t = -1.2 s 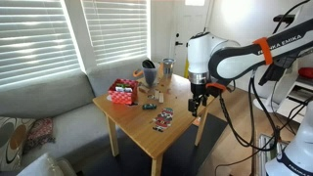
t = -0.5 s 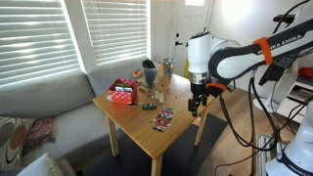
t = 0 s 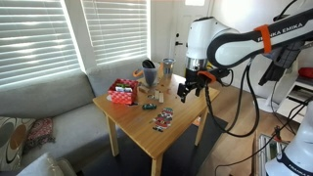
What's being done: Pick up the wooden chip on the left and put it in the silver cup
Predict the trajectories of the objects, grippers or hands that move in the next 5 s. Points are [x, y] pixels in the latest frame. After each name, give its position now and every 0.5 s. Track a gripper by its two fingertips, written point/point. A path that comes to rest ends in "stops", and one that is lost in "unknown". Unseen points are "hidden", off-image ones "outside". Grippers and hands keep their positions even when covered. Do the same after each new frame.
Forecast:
light wooden chip: [161, 97] [161, 97] [161, 97] [161, 97] [160, 97] [160, 93] [160, 88] [162, 79] [163, 70] hidden hidden
gripper: [197, 96]/[184, 102] [189, 86]/[174, 89] [173, 94]/[158, 97] [165, 99]/[155, 101] [161, 100]/[157, 101] [160, 95]/[155, 95] [163, 87]/[158, 88] [163, 85]/[158, 86] [169, 66]/[164, 66] [176, 58]/[171, 57] [184, 51]/[180, 52]

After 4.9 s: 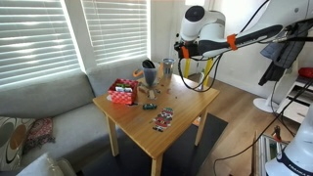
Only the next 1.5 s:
gripper: [186, 51]/[181, 52] [178, 51]/[174, 52] [174, 52]/[170, 52] [171, 55]/[167, 55]

